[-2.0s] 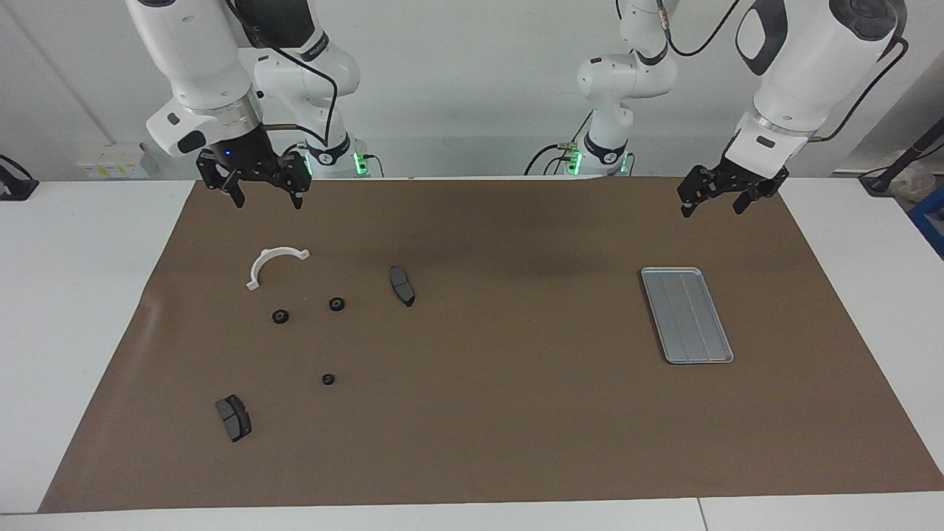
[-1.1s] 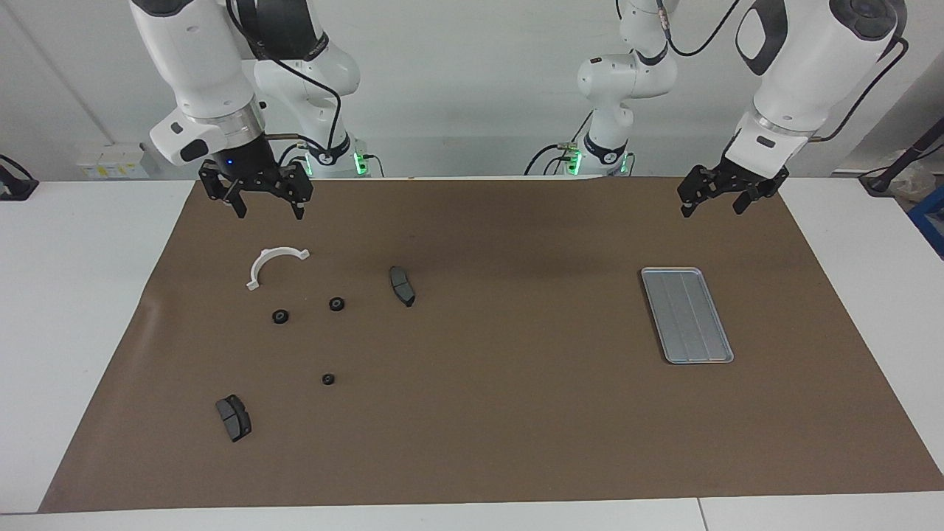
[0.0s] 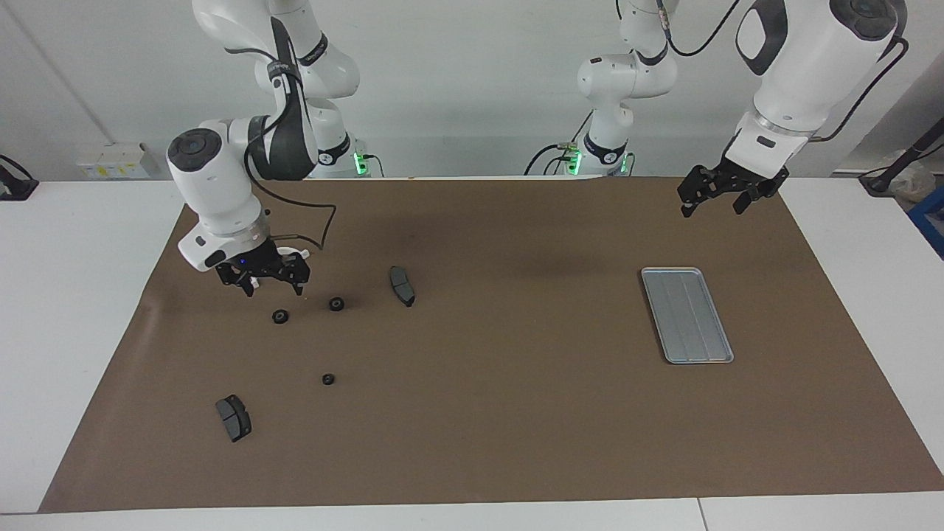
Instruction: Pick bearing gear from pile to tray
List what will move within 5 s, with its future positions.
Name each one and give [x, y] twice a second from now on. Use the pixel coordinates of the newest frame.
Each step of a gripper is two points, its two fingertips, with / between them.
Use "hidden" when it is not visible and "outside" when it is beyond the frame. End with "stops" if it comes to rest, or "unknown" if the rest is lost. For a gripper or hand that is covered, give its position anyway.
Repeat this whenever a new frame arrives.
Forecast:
black bearing gear: [280, 316] [280, 316] [280, 316] [282, 317] [308, 315] [367, 307] [423, 303] [479, 303] [503, 305] stops
robot's left gripper: [692, 211]/[740, 207] [692, 211]/[740, 207] [692, 211]/[740, 207] [692, 211]/[740, 207] [692, 211]/[740, 207] [692, 211]/[740, 207] [692, 211]/[740, 207] [692, 211]/[740, 207] [692, 211]/[740, 206] [685, 210]/[734, 207] [577, 237]/[624, 231]
robot's right gripper: [254, 304]/[298, 303] [259, 317]/[299, 316] [265, 316]/[299, 315] [272, 318]/[287, 317] [296, 316]/[311, 317] [386, 303]/[400, 307] [458, 302]/[471, 307] [495, 302]/[508, 307] [491, 299]/[514, 309] [456, 309]/[490, 320] [371, 310]/[411, 317]

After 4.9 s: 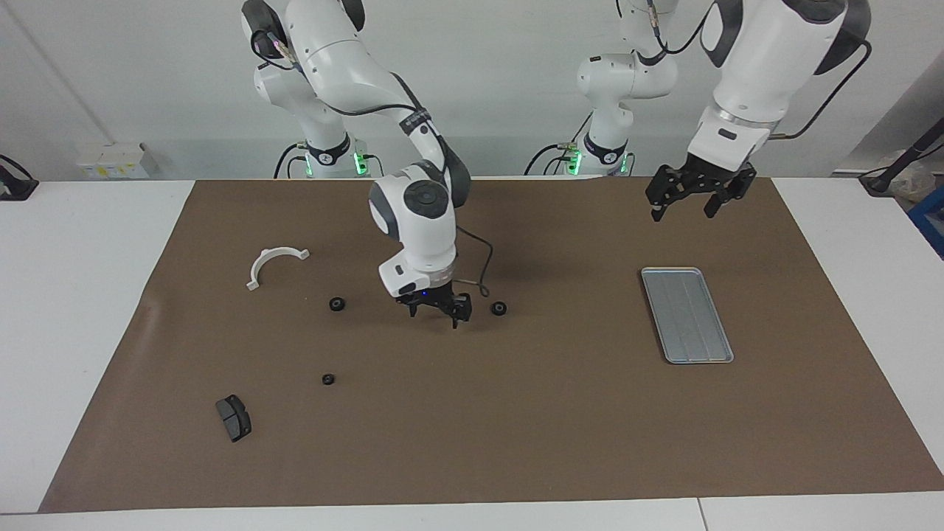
black bearing gear: [499, 308] [499, 308] [499, 308] [499, 308] [499, 308] [499, 308] [499, 308] [567, 324] [658, 332] [685, 327] [684, 327]
black bearing gear: [336, 304] [336, 304] [336, 304] [336, 304] [336, 304] [337, 306] [339, 308] [399, 309] [475, 307] [499, 307] [499, 307]
robot's left gripper: [595, 231]/[642, 225] [498, 296]/[540, 288] [491, 316]/[531, 310] [485, 311]/[524, 307] [487, 313]/[518, 310] [493, 312]/[507, 311] [493, 312]/[507, 311] [567, 334]/[582, 331] [667, 338]/[683, 337] [681, 323]/[705, 324] [644, 328]/[686, 328]
robot's right gripper: [378, 311]/[418, 319] [332, 305]/[372, 307] [321, 304]/[358, 304] [318, 306]/[350, 306] [324, 305]/[348, 305] [328, 307]/[343, 307] [332, 311]/[347, 311] [393, 311]/[408, 313] [474, 309]/[488, 313] [495, 305]/[509, 309] [469, 307]/[506, 319]

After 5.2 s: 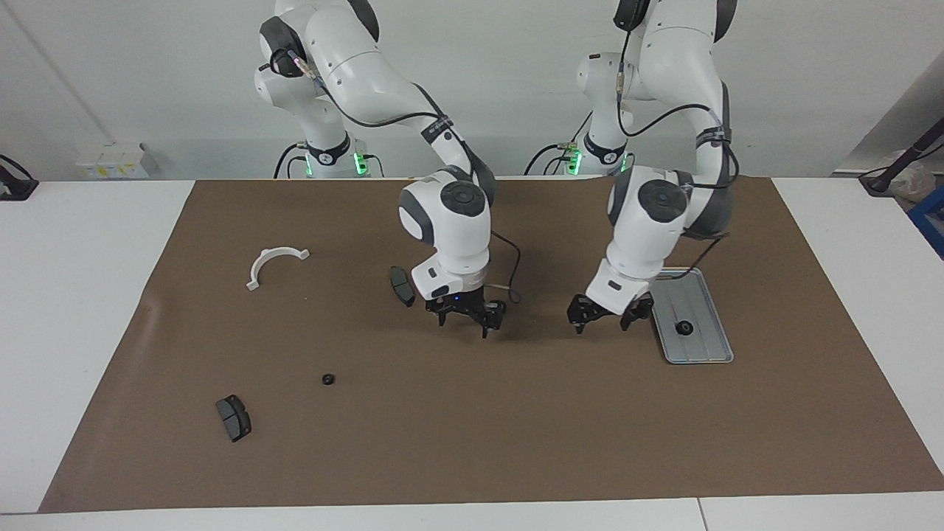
black bearing gear: [499, 307] [499, 307] [499, 307] [499, 307] [499, 307] [499, 307] [532, 310] [641, 312] [689, 298] stops
small black bearing gear: [327, 379] [327, 379] [327, 379] [327, 379] [328, 379] [336, 382] [368, 371] [455, 335] [496, 311] stops
robot's left gripper: [585, 330]/[627, 327] [508, 315]/[547, 312] [492, 307]/[526, 306] [488, 310]/[518, 308] [487, 311]/[513, 310] [491, 309]/[506, 308] [535, 320]/[550, 318] [646, 313]/[663, 313] [691, 293]/[707, 297] [674, 294]/[710, 302] [561, 300]/[597, 300]
robot's right gripper: [447, 323]/[486, 334] [363, 364]/[404, 373] [315, 378]/[356, 384] [318, 381]/[349, 385] [326, 382]/[344, 384] [330, 382]/[341, 384] [367, 371]/[377, 373] [455, 334]/[465, 337] [491, 309]/[502, 312] [453, 306]/[492, 317] [361, 293]/[405, 302]

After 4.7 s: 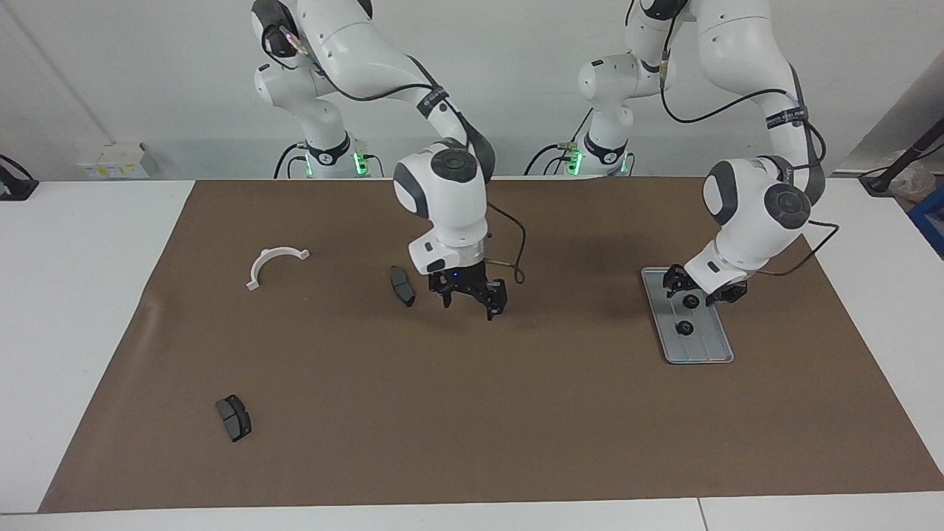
small black bearing gear: [497, 310] [497, 310] [497, 310] [497, 310] [497, 310] [497, 310] [497, 310] [497, 309] [513, 313] [565, 321] [649, 309]
robot's left gripper: [636, 302]/[673, 305] [518, 294]/[552, 294] [498, 306]/[525, 307] [487, 309]/[511, 310] [486, 307]/[505, 309] [488, 308]/[502, 309] [492, 307]/[502, 308] [492, 307]/[502, 307] [502, 310]/[512, 310] [585, 321]/[596, 320] [687, 302]/[698, 303]
robot's right gripper: [409, 304]/[451, 315] [317, 281]/[365, 288] [236, 244]/[291, 249] [232, 218]/[285, 222] [235, 215]/[288, 219] [232, 210]/[285, 214] [232, 202]/[285, 206] stops

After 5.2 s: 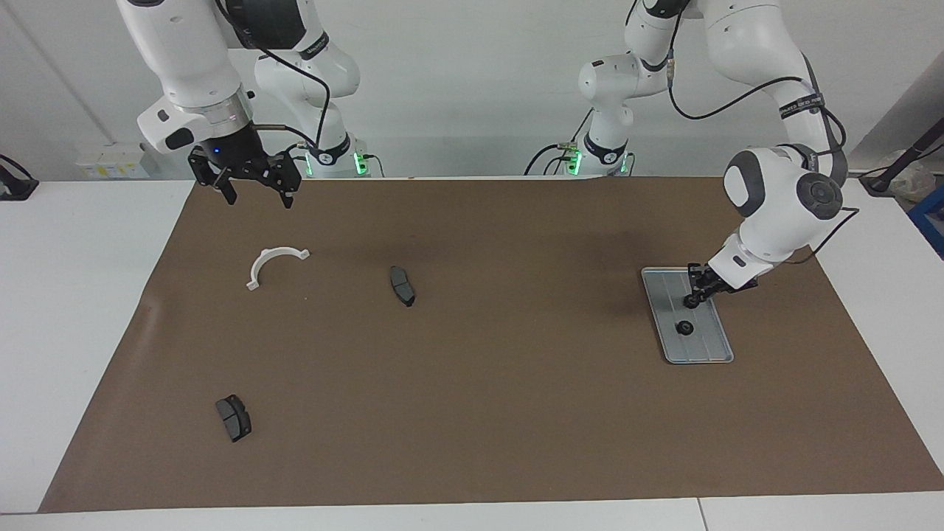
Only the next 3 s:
robot's left gripper: [699, 292]/[710, 293] [676, 291]/[688, 293] [682, 290]/[725, 296] [701, 245]/[750, 251] [709, 215]/[761, 221] [714, 215]/[765, 216] [715, 215]/[767, 216]

